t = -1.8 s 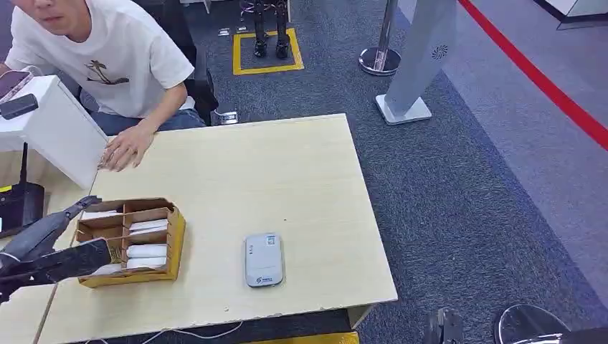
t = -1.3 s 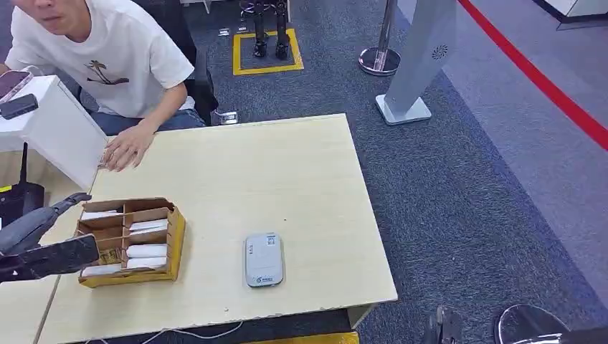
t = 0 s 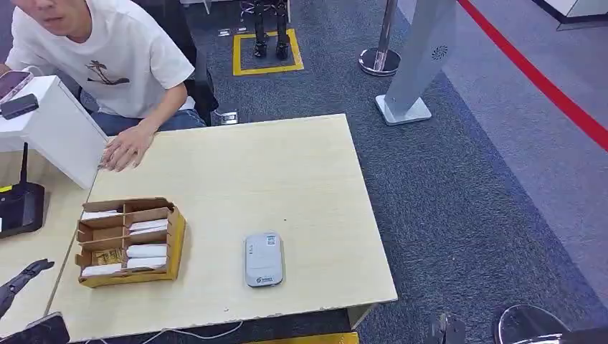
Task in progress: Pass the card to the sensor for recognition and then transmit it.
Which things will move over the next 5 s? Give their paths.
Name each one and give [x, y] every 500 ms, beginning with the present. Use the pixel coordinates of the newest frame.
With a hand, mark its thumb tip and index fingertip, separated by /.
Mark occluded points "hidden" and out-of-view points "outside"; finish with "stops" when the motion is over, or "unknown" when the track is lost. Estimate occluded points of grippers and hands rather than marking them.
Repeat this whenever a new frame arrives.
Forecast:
left robot hand: [55, 325]/[53, 263] [74, 326]/[67, 268] [86, 325]/[79, 271] [86, 309]/[78, 258] [84, 288]/[74, 238] [87, 288]/[78, 238] [108, 286]/[104, 233] [134, 277]/[134, 225] [139, 272]/[141, 223] [134, 272]/[135, 225] [132, 276]/[133, 228]
right robot hand: [430, 342]/[444, 315] [429, 342]/[443, 315] [429, 342]/[442, 314] [427, 340]/[441, 312] [425, 337]/[439, 309] [426, 337]/[440, 309] [425, 336]/[439, 308] [423, 333]/[437, 306] [421, 332]/[435, 304] [419, 330]/[433, 302] [417, 328]/[431, 300]

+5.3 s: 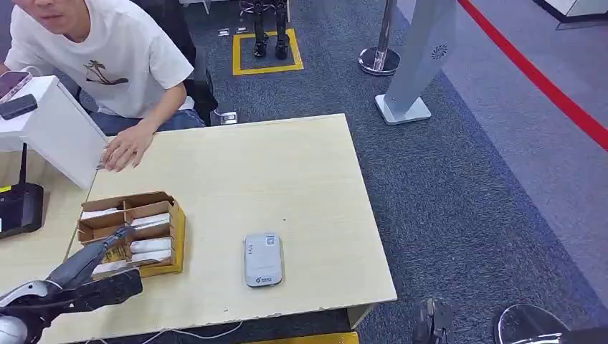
left robot hand: [133, 277]/[135, 229] [133, 276]/[135, 227] [134, 274]/[135, 224] [125, 271]/[127, 223] [104, 254]/[105, 203] [106, 237]/[105, 180] [116, 230]/[117, 172] [122, 222]/[124, 164] [123, 214]/[127, 156] [143, 203]/[150, 145] [179, 198]/[186, 144]
human hand: [106, 146]/[102, 163] [106, 146]/[102, 163] [106, 146]/[102, 163] [106, 146]/[102, 163] [106, 146]/[102, 163] [106, 146]/[101, 163] [133, 176]/[149, 193] [147, 195]/[173, 209] [139, 190]/[153, 201] [102, 181]/[105, 191] [99, 184]/[104, 195]

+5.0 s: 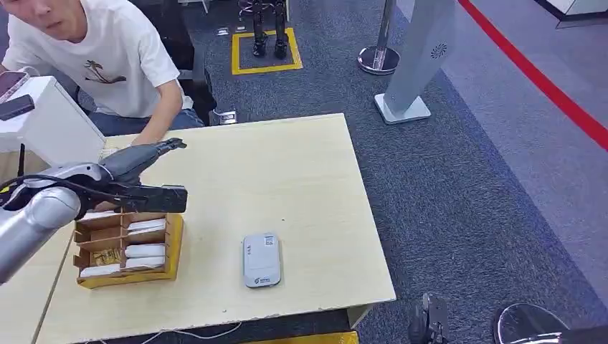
left robot hand: [179, 198]/[186, 144] [163, 194]/[171, 145] [120, 207]/[132, 152] [62, 255]/[69, 182] [75, 305]/[79, 227] [103, 339]/[109, 257] [128, 330]/[137, 249] [120, 305]/[125, 229] [116, 309]/[120, 240] [115, 316]/[119, 249] [115, 312]/[118, 247]
right robot hand: [412, 321]/[426, 294] [414, 323]/[428, 296] [417, 327]/[432, 299] [424, 333]/[438, 306] [428, 338]/[442, 310] stops

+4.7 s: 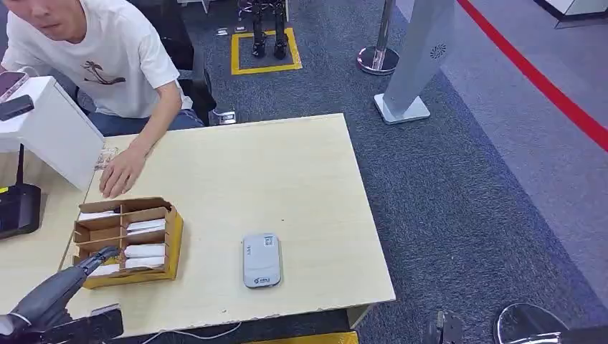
yellow cardboard box with dividers: [128, 241] [128, 241] [128, 241] [128, 241] [128, 241] [128, 243] [129, 250] [126, 260] stops
clear card with yellow print: [105, 258] [105, 258] [105, 258] [105, 258] [105, 258] [105, 258] hidden hidden hidden [114, 301] hidden
left robot hand: [115, 316]/[120, 250] [115, 310]/[118, 245] [116, 303]/[115, 240] [125, 301]/[124, 243] [139, 303]/[139, 248] [140, 301]/[138, 252] [135, 290]/[130, 274] [135, 290]/[131, 277] [111, 265]/[106, 253] [62, 214]/[55, 204] [30, 181]/[22, 174]

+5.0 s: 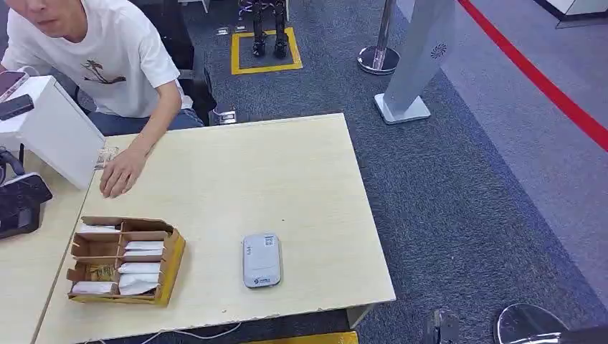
clear card with yellow print: [106, 158] [106, 158] [106, 158] [106, 158] [106, 158] [106, 158] [106, 158] [106, 168] [111, 216] [112, 239] [112, 262]
left robot hand: [30, 181]/[22, 174] [49, 192]/[42, 184] [61, 193]/[61, 163] [89, 207]/[62, 162] [113, 233]/[92, 188] [125, 246]/[72, 202] [99, 256]/[25, 229] [91, 265]/[14, 245] [113, 263]/[36, 239] [133, 261]/[54, 225] [154, 259]/[71, 212]
right robot hand: [426, 338]/[439, 311] [429, 342]/[443, 315] [435, 343]/[448, 318] [442, 343]/[454, 322] [450, 343]/[463, 326] [457, 343]/[470, 329] [462, 343]/[476, 332] outside outside outside outside
human hand: [101, 188]/[105, 197] [101, 188]/[105, 197] [123, 194]/[147, 207] [136, 214]/[148, 222] [123, 185]/[131, 195] [105, 152]/[107, 165] [105, 148]/[107, 159] [105, 158]/[108, 168] [111, 207]/[121, 216] [116, 234]/[123, 243] [122, 261]/[125, 269]

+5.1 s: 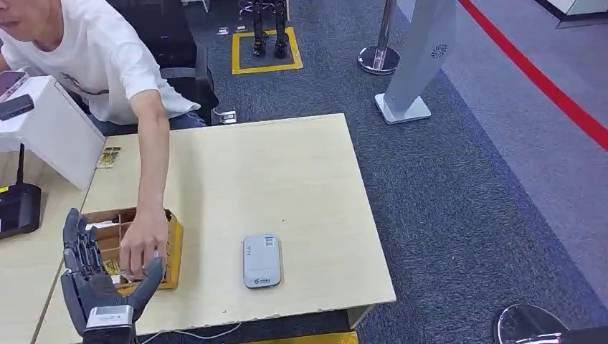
human hand: [123, 266]/[125, 275] [119, 266]/[122, 279] [115, 268]/[118, 279] [110, 243]/[114, 256] [104, 165]/[102, 176] [105, 151]/[100, 165] stops

